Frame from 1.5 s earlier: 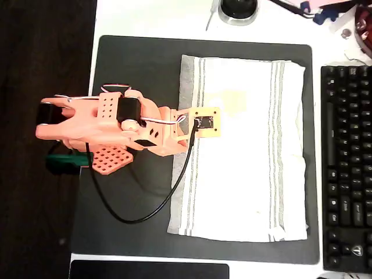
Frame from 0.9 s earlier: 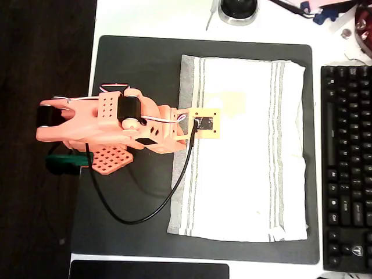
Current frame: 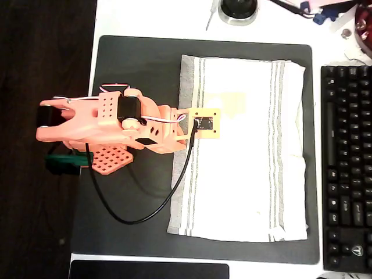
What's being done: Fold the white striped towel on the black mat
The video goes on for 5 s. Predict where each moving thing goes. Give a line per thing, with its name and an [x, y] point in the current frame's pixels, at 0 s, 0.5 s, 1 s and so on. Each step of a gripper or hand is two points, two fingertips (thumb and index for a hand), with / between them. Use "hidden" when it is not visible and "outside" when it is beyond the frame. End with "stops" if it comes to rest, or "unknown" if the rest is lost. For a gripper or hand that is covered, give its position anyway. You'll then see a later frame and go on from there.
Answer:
white striped towel: [239, 149] [239, 149] [239, 149] [239, 149] [239, 149] [239, 149] [239, 140] [239, 131] [242, 141] [239, 158] [238, 169]
orange robot gripper: [185, 141]/[182, 143] [191, 128]/[187, 131] [196, 116]/[193, 119] [226, 72]/[218, 74] [255, 56]/[239, 63] [257, 62]/[243, 72] [244, 58]/[239, 62] [250, 52]/[246, 55] [272, 86]/[268, 88] [261, 154]/[256, 154] [256, 192]/[239, 188]
human hand: outside outside outside [16, 243]/[36, 222] [49, 227]/[78, 203] [65, 223]/[92, 201] [54, 210]/[80, 188] [38, 192]/[64, 170] outside outside outside

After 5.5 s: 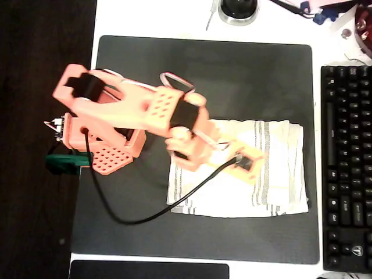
white striped towel: [238, 169] [238, 169] [238, 169] [237, 169] [232, 169] stops
orange robot gripper: [213, 169]/[197, 163] [181, 176]/[169, 167] [179, 180]/[164, 169] [178, 174]/[166, 168] [168, 168]/[163, 165] [172, 174]/[164, 170] [176, 179]/[165, 176] [179, 184]/[165, 180] [176, 184]/[161, 177] [172, 182]/[160, 177] [174, 179]/[166, 175]

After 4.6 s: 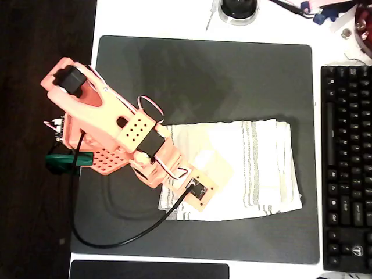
white striped towel: [230, 170] [230, 171] [230, 171] [231, 172] [249, 171] [259, 169] [262, 169] stops
orange robot gripper: [171, 182]/[160, 177] [175, 178]/[167, 174] [180, 174]/[174, 171] [184, 170]/[180, 169] [239, 165]/[235, 163] [285, 170]/[279, 168] [290, 165]/[280, 161] [283, 146]/[270, 141] [288, 143]/[275, 139] [289, 156]/[278, 152] [287, 192]/[277, 187]

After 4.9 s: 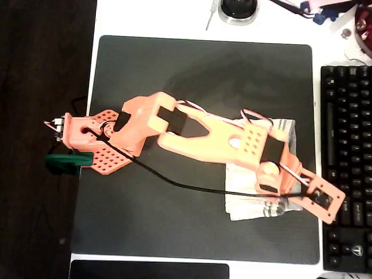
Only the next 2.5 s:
orange robot gripper: [292, 194]/[282, 189] [267, 183]/[258, 180] [242, 173]/[234, 171] [206, 143]/[202, 144] [198, 143]/[195, 146] [200, 143]/[198, 146]

